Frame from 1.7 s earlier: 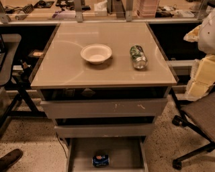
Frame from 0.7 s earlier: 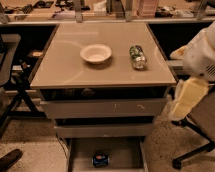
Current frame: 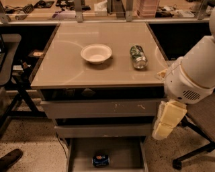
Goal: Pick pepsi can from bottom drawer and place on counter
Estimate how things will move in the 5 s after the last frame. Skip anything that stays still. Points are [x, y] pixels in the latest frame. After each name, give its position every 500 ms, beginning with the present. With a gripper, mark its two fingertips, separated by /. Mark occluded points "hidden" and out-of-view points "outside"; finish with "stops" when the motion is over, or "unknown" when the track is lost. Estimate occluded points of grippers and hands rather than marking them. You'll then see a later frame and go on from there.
robot gripper: [157, 75]/[157, 137] [148, 97]/[145, 156] [142, 110]/[137, 166] [137, 119]/[131, 171] [135, 127]/[128, 171] [135, 128]/[124, 171] [136, 128]/[123, 171] [132, 134]/[120, 171] [129, 138]/[119, 171] [129, 140]/[119, 171] [130, 140]/[123, 171]

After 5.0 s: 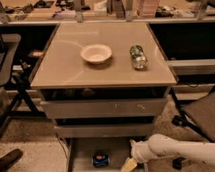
robot gripper: [130, 140]/[123, 171] [128, 141]/[121, 171] [124, 142]/[118, 171] [121, 142]/[116, 171] [119, 144]/[115, 171] [116, 144]/[113, 171] [114, 145]/[112, 171] [112, 145]/[111, 171] [111, 146]/[110, 171] [108, 147]/[107, 171] [102, 146]/[103, 171]

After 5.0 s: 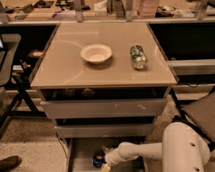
blue pepsi can: [101, 161] [101, 161] [101, 161] [101, 161] [100, 160] [99, 161] [97, 163] [96, 163] [97, 163] [99, 164] [102, 166]
robot gripper: [102, 146]/[103, 171] [102, 147]/[103, 171] [101, 148]/[103, 171] [101, 149]/[103, 171] [100, 151]/[103, 171] [99, 154]/[100, 171] [99, 156]/[98, 170] [98, 157]/[97, 170] [99, 157]/[98, 170] [102, 158]/[100, 171] [105, 160]/[104, 171]

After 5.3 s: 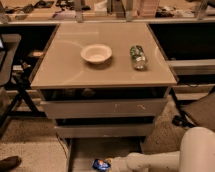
blue pepsi can: [101, 166] [102, 164] [103, 162] [104, 158] [103, 158] [101, 156] [97, 153] [96, 151] [93, 147] [87, 141] [82, 136]
robot gripper: [105, 160]/[103, 171] [104, 158]/[103, 171] [105, 156]/[103, 170] [106, 152]/[104, 167] [106, 152]/[104, 166] [104, 149]/[102, 165] [100, 145]/[99, 163] [99, 144]/[98, 161] [95, 139]/[94, 157] [90, 133]/[90, 152] [85, 127]/[85, 147]

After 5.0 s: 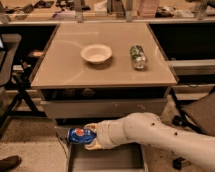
blue pepsi can: [82, 136] [80, 135] [78, 123] [76, 112] [76, 109] [73, 94] [72, 77] [70, 73] [66, 65] [59, 60] [57, 61]
robot gripper: [85, 127]/[85, 147] [83, 126]/[83, 146] [81, 115]/[81, 135] [80, 104]/[79, 125] [79, 100]/[79, 122] [77, 85]/[77, 107] [77, 67]/[76, 89] [75, 63]/[74, 85] [70, 54]/[70, 76] [64, 49]/[65, 70] [62, 50]/[62, 70]

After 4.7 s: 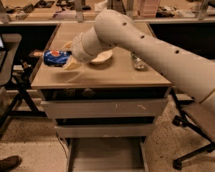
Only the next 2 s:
blue pepsi can: [57, 58] [57, 62] [56, 66] stops
robot gripper: [62, 47]/[63, 68] [61, 51]/[62, 71] [60, 55]/[61, 73] stops

